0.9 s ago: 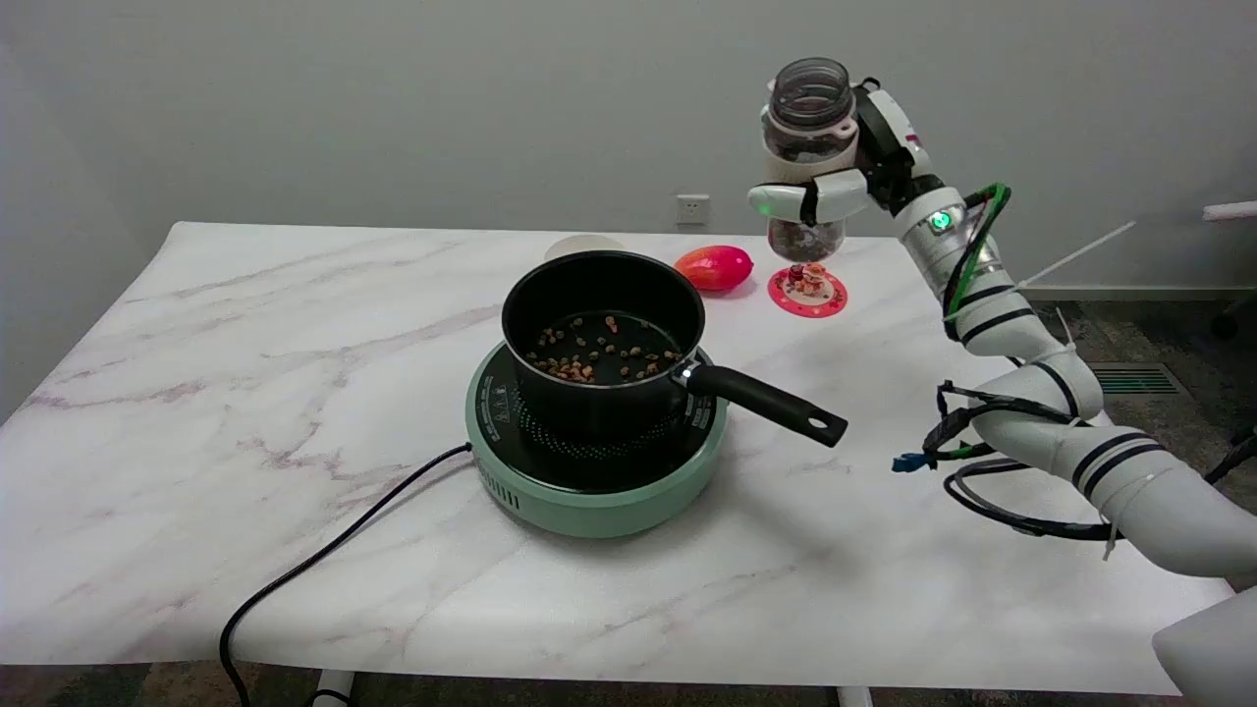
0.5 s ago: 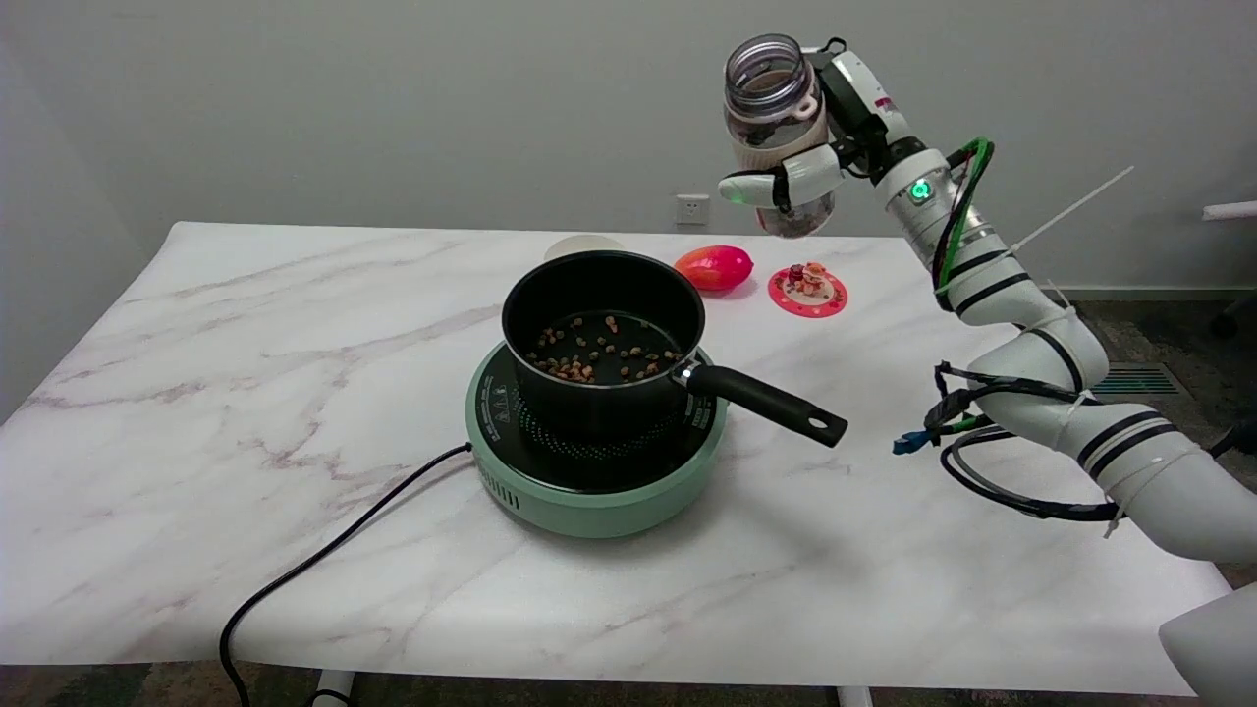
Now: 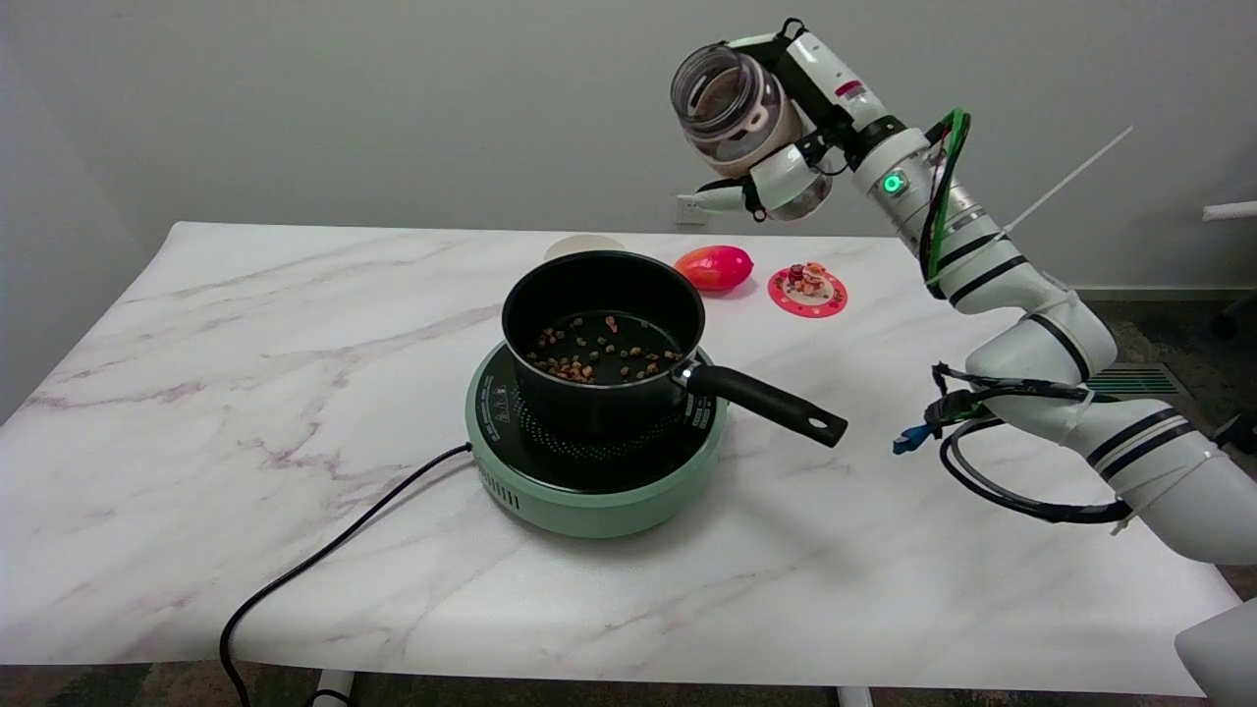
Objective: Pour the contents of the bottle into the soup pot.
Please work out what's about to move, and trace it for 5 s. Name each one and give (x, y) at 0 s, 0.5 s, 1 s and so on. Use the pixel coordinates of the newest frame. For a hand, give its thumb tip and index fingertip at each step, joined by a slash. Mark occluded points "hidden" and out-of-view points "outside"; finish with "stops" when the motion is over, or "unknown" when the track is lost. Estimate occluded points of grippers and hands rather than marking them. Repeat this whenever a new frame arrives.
clear plastic bottle: (752, 134) (733, 161) (721, 178) (723, 182) (727, 181) (735, 165) (737, 145) (709, 119) (688, 105) stops
white robot hand: (689, 198)/(699, 114) (698, 233)/(681, 140) (706, 255)/(666, 161) (713, 258)/(657, 176) (721, 258)/(651, 187) (734, 245)/(658, 177) (738, 228)/(658, 164) (711, 202)/(628, 143) (695, 189)/(609, 134) stops

